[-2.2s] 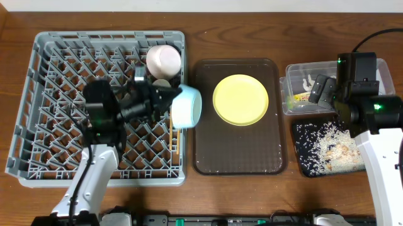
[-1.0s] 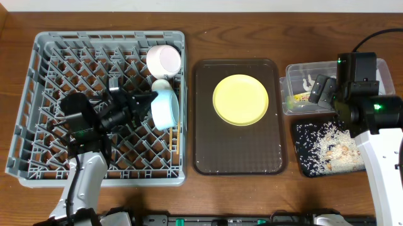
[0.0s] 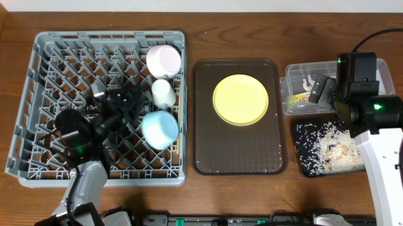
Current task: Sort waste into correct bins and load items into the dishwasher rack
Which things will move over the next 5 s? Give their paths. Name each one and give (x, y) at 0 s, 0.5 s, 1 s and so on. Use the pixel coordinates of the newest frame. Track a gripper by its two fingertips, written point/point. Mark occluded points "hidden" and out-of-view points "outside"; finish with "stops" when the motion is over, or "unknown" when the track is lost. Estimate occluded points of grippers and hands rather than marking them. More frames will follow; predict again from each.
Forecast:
yellow plate: (241, 100) (241, 100) (241, 100) (241, 100) (241, 100) (241, 100) (241, 100) (241, 100) (242, 99) (144, 27) (109, 36)
robot's left gripper: (144, 93)/(142, 84) (130, 75)/(128, 69) (166, 63)/(172, 51) (233, 59)/(254, 59) (234, 88)/(253, 89) (234, 105)/(250, 108) (211, 94)/(226, 96) (218, 99)/(230, 100) (226, 92)/(226, 92) outside (88, 23)/(88, 23)

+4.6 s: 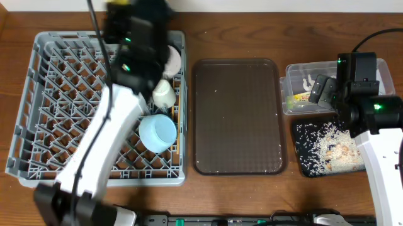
yellow plate: (120, 9) (107, 43) (123, 61) (134, 67) stops
robot's left gripper: outside (93, 25)/(94, 25) (119, 37)/(122, 38) (152, 56)/(174, 68) (137, 41)/(172, 39) (114, 47)/(151, 40) (115, 60)/(151, 54) stops
robot's right gripper: (323, 85)/(360, 98) (323, 85)/(360, 98) (323, 85)/(360, 98) (323, 85)/(360, 98) (323, 85)/(360, 98) (323, 85)/(360, 98) (325, 85)/(364, 98) (346, 100)/(390, 115) (355, 119)/(393, 131) (318, 119)/(351, 118) (293, 123)/(326, 121)

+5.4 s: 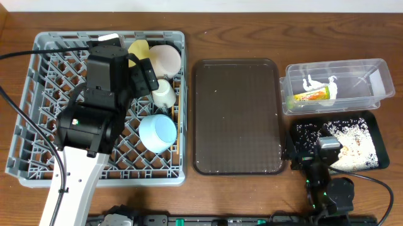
robot's left gripper: (116, 61)/(153, 54) (116, 61)/(153, 54) (116, 61)/(153, 54) (79, 98)/(121, 91) (80, 136)/(116, 128) (86, 119)/(114, 116) (100, 125)/(125, 118) (99, 127)/(131, 121) (105, 125)/(137, 122) stops

